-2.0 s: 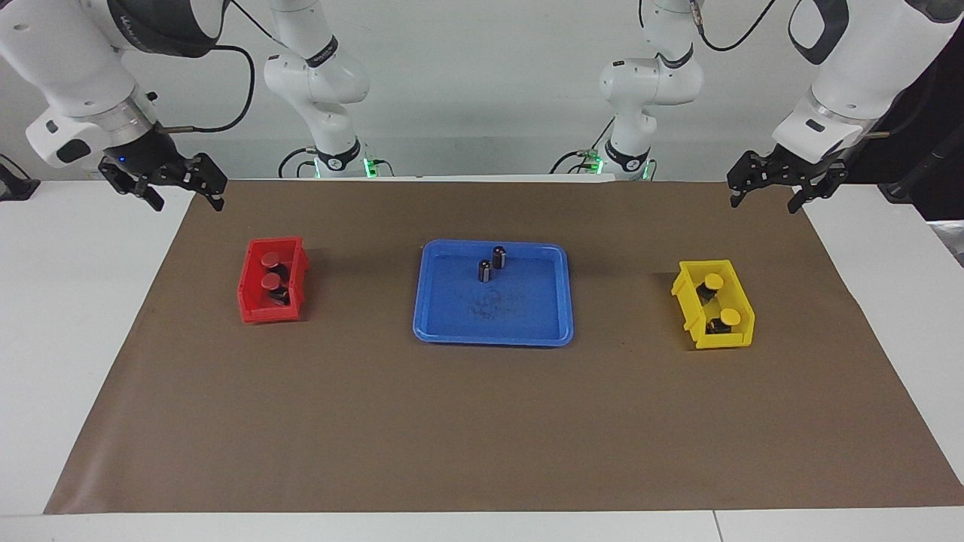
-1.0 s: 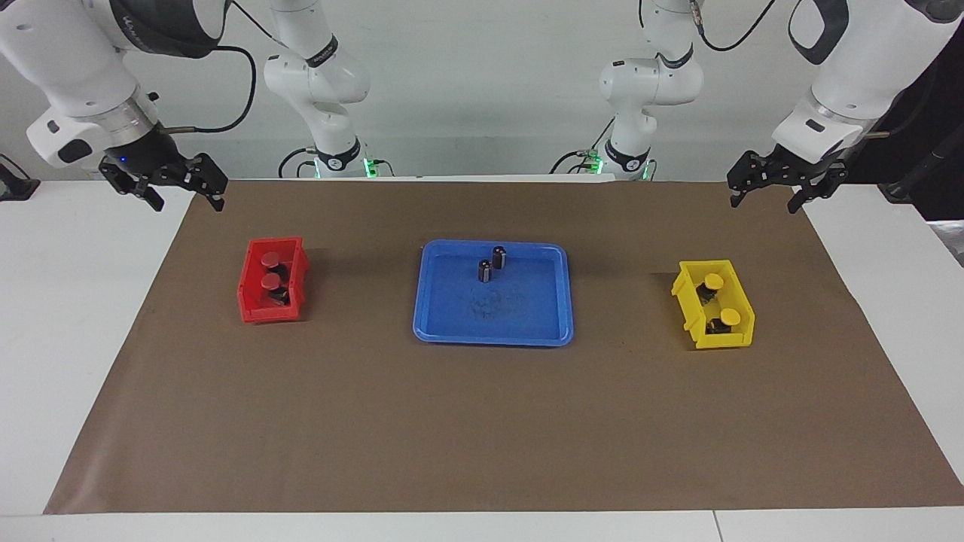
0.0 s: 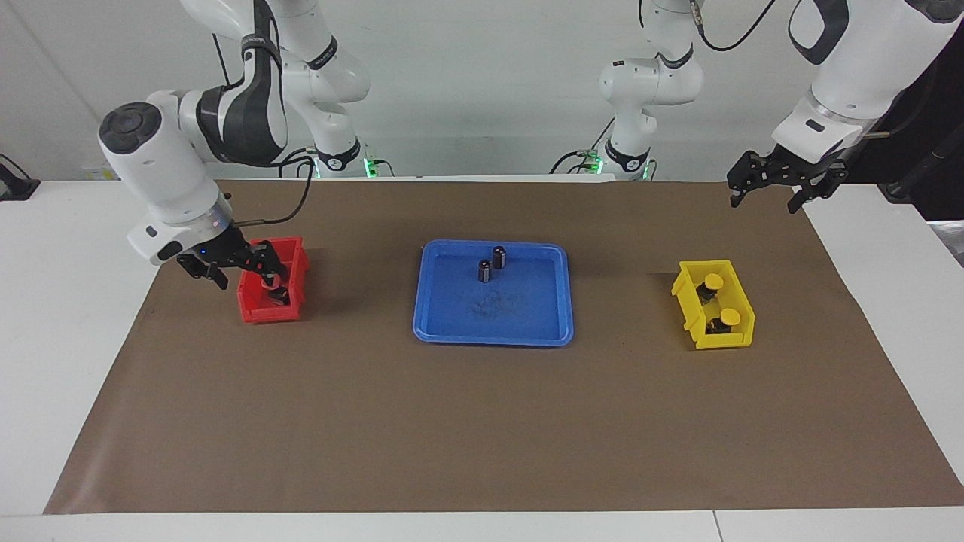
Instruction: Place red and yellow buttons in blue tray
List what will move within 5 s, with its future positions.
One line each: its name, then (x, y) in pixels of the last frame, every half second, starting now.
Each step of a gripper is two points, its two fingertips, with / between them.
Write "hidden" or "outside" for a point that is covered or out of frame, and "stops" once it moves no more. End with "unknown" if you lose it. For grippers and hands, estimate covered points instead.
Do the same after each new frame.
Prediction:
red push button: (276, 286) (276, 286) (276, 286) (276, 286) (276, 286) (276, 286) (276, 286) (275, 285) (273, 272) (382, 272) (468, 288)
robot's left gripper: (738, 203)/(791, 207) (736, 202)/(790, 208) (739, 203)/(792, 207) (740, 205)/(793, 208) (739, 203)/(791, 207) (739, 203)/(791, 207) (741, 206)/(793, 209) (744, 209)/(797, 212) (746, 230)/(796, 232) (723, 281)/(760, 282) (715, 315)/(748, 313)
robot's right gripper: (226, 286)/(269, 283) (248, 295)/(281, 291) (246, 289)/(278, 285) (249, 290)/(280, 286) (252, 288)/(283, 284) (253, 287)/(284, 283) (254, 289)/(284, 285) (263, 289)/(281, 286) (243, 266)/(264, 262) (383, 269)/(404, 269) (463, 286)/(482, 287)

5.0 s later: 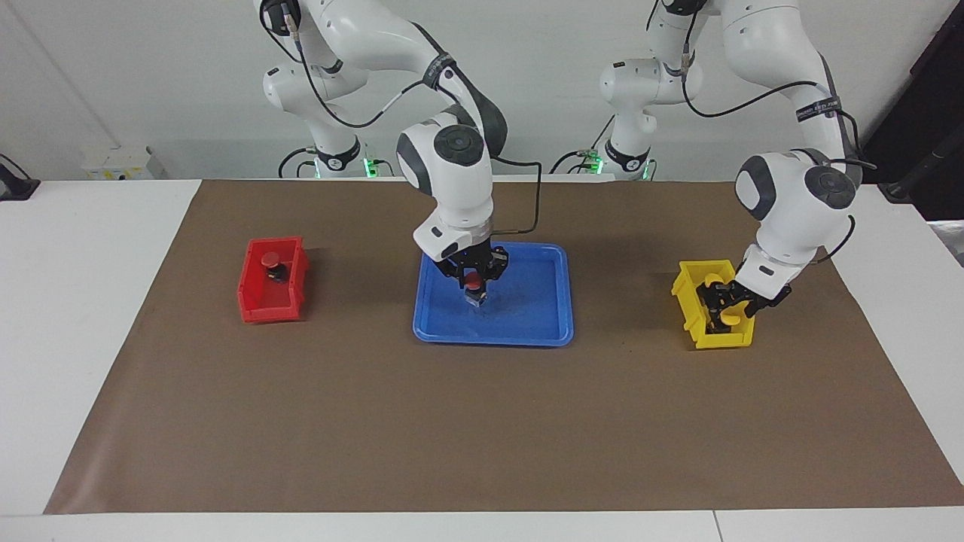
red push button: (274, 267) (274, 267) (274, 267) (274, 267) (274, 267) (274, 267) (274, 267) (274, 267) (274, 267) (268, 262) (308, 261)
yellow push button: (725, 321) (725, 321) (744, 300) (668, 271) (575, 281) (522, 297) stops
robot's left gripper: (715, 316)/(748, 314) (712, 320)/(741, 318) (725, 316)/(744, 315) (681, 258)/(702, 257) (553, 277)/(573, 278) (513, 294)/(530, 293) (504, 302)/(529, 301) (524, 290)/(553, 287) (648, 254)/(697, 255) (737, 223)/(787, 228) (729, 266)/(762, 267)
robot's right gripper: (464, 286)/(482, 288) (475, 294)/(492, 295) (458, 301)/(490, 304) (298, 266)/(335, 264) (244, 253)/(277, 247) (253, 262)/(284, 256) (252, 269)/(283, 262) (257, 269)/(286, 263) (262, 268)/(285, 263) (263, 266)/(281, 262) (275, 256)/(296, 252)

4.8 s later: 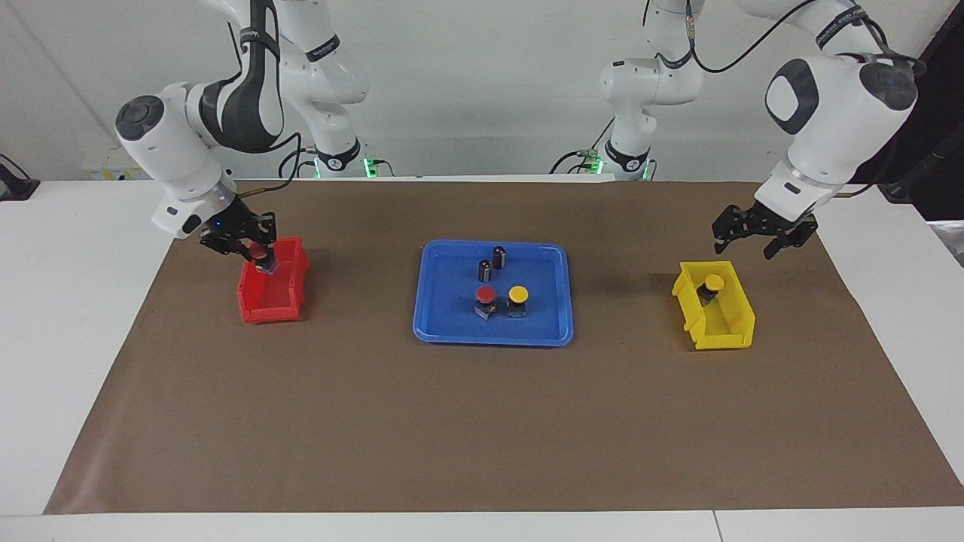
red push button: (262, 257) (355, 265) (399, 283) (437, 300) stops
yellow push button: (709, 288) (709, 288) (709, 288) (709, 288) (709, 288) (709, 288) (709, 288) (714, 284) (727, 273) (605, 291) (556, 294)
robot's left gripper: (721, 250)/(767, 254) (727, 279)/(758, 279) (706, 286)/(735, 285) (697, 290)/(725, 288) (699, 290)/(727, 288) (704, 288)/(734, 285) (706, 286)/(734, 284) (706, 290)/(725, 289) (726, 270)/(745, 270) (594, 291)/(612, 290) (549, 294)/(566, 292)
robot's right gripper: (252, 259)/(271, 254) (358, 265)/(379, 263) (427, 293)/(446, 293) (428, 300)/(446, 299) (433, 304)/(451, 303) (394, 299)/(435, 300) (251, 243)/(301, 248) (165, 208)/(220, 210) (165, 198)/(220, 201) (172, 199)/(228, 200) (174, 201)/(229, 203)

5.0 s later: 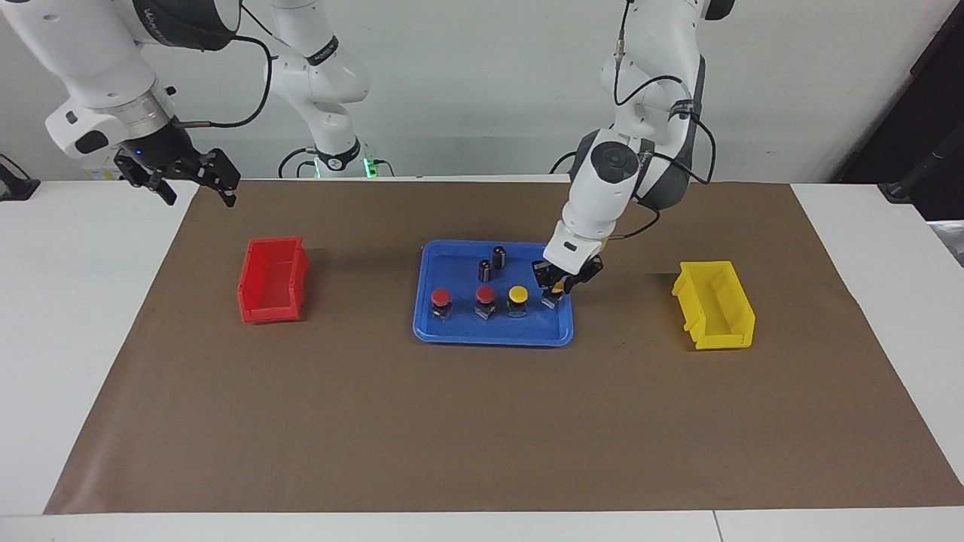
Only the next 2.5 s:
robot's left gripper: (547, 294)/(564, 292) (541, 299)/(557, 297) (535, 297)/(565, 293) (597, 267)/(643, 265) (696, 234)/(745, 234) (724, 218)/(774, 221)

